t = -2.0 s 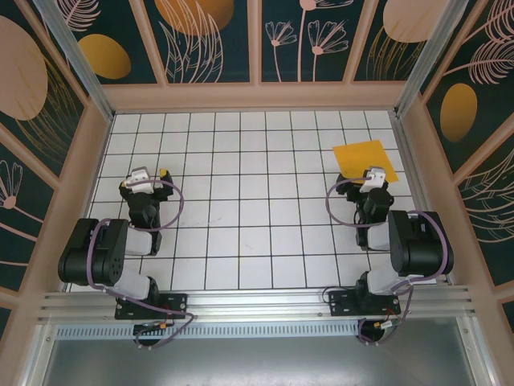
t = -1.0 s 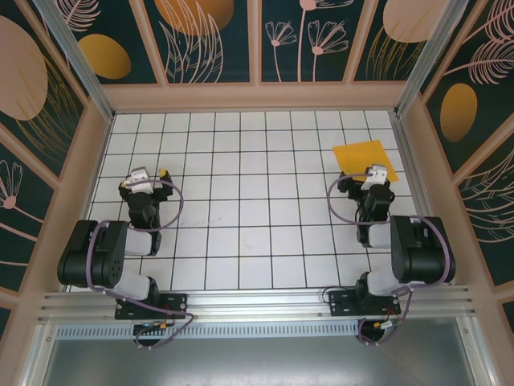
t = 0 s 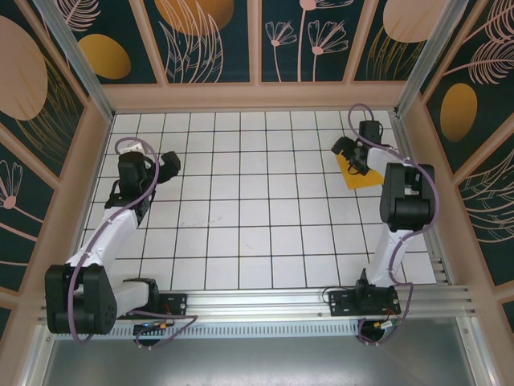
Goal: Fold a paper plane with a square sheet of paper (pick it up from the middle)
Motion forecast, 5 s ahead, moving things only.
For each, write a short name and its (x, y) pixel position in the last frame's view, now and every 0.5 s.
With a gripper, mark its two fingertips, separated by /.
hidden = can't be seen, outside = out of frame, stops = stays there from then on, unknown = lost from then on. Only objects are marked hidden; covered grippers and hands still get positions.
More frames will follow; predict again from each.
orange square sheet of paper: (365, 164) (348, 169) (314, 185) (296, 204) (292, 213) (279, 233) (279, 233) (277, 231) (266, 217) (255, 204) (251, 198)
robot's left gripper: (147, 168)/(171, 157) (156, 174)/(179, 163) (158, 175)/(180, 164) (159, 177)/(182, 165) (163, 179)/(184, 167) (166, 181)/(187, 169) (166, 183)/(187, 170) (166, 183)/(187, 170) (166, 184)/(187, 171) (171, 184)/(191, 171) (186, 188)/(203, 176)
robot's right gripper: (338, 150)/(357, 164) (333, 151)/(349, 165) (271, 188)/(291, 198) (289, 177)/(311, 186) (295, 196)/(316, 206) (279, 202)/(306, 202) (268, 232)/(295, 224) (271, 239)/(297, 231) (274, 237)/(295, 232) (250, 208)/(258, 208) (252, 199)/(261, 201)

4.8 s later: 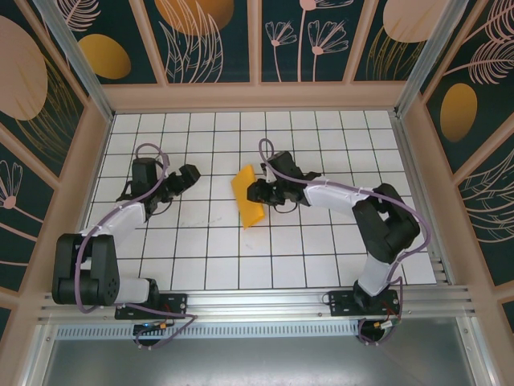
orange square sheet of paper: (248, 196) (256, 200) (264, 200) (267, 200) stops
robot's left gripper: (181, 186)/(197, 173) (193, 189)/(209, 177) (210, 193)/(223, 183) (230, 194)/(241, 188) (236, 190)/(246, 184) (236, 189)/(246, 183) (238, 189)/(247, 183) (243, 189)/(250, 184) (245, 190)/(251, 186) (250, 191)/(255, 187) (254, 193)/(258, 191)
robot's right gripper: (248, 197)/(255, 198) (258, 201)/(274, 203) (266, 197)/(282, 200) (272, 199)/(285, 201) (273, 200)/(286, 202) stops

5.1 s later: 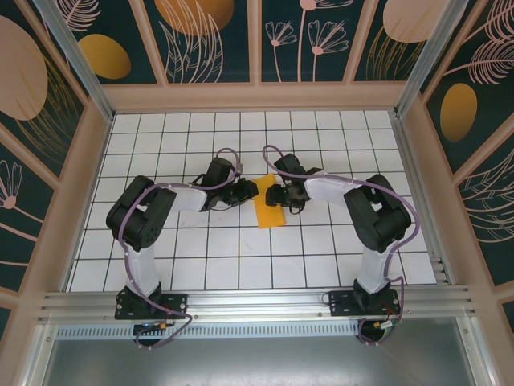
robot's right gripper: (271, 204)/(287, 205) (271, 204)/(287, 205) (271, 204)/(287, 205) (272, 204)/(287, 205) (271, 203)/(286, 204) (270, 197)/(283, 199) (266, 198)/(267, 198) (269, 198)/(270, 198) (278, 201)/(279, 201) (285, 192)/(285, 192) (272, 196)/(272, 196)

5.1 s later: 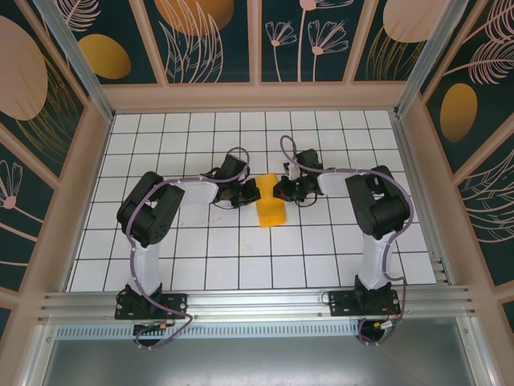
robot's right gripper: (274, 195)/(274, 195) (284, 182)/(284, 182) (270, 182)/(271, 182) (279, 177)/(279, 177) (278, 183)/(278, 183) (277, 213)/(277, 213) (287, 219)/(288, 220) (280, 198)/(280, 199) (278, 207)/(279, 207) (286, 215)/(287, 215) (279, 215)/(279, 215)

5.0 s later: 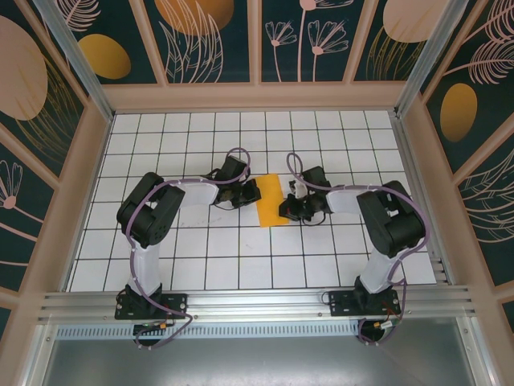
orange square sheet of paper: (271, 200) (269, 200) (268, 199) (266, 200) (246, 200) (246, 198) (250, 201) stops
robot's left gripper: (258, 199)/(258, 198) (257, 198)/(260, 197) (240, 175)/(250, 171) (210, 199)/(224, 193) (199, 211)/(216, 201) (198, 205)/(221, 193) (215, 197)/(233, 187) (241, 202)/(249, 198) (250, 209)/(251, 208) (255, 210)/(256, 210) (255, 215)/(256, 215)
robot's right gripper: (279, 215)/(279, 215) (291, 220)/(291, 220) (281, 206)/(283, 206) (275, 212)/(277, 213) (251, 212)/(252, 213) (259, 181)/(263, 184) (262, 183)/(265, 184) (274, 192)/(274, 192) (262, 205)/(262, 205) (261, 211)/(262, 211) (261, 211)/(262, 211)

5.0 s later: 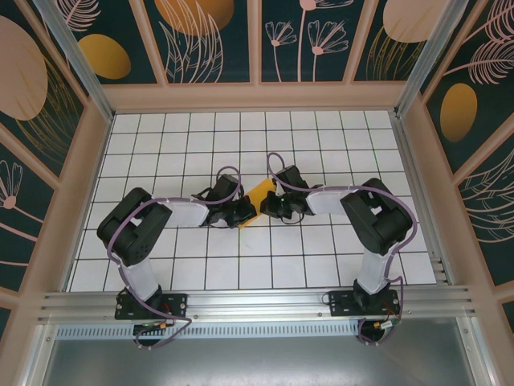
robot's left gripper: (255, 215)/(256, 215) (254, 216)/(254, 216) (254, 217)/(254, 217) (254, 217)/(254, 217) (254, 217)/(254, 217) (259, 208)/(259, 207) (264, 210)/(264, 210) (264, 211)/(264, 211) (257, 217)/(257, 217) (252, 222)/(252, 222) (247, 227)/(247, 227)
robot's right gripper: (261, 211)/(262, 211) (262, 210)/(263, 210) (275, 200)/(275, 200) (284, 188)/(285, 188) (270, 200)/(270, 200) stops

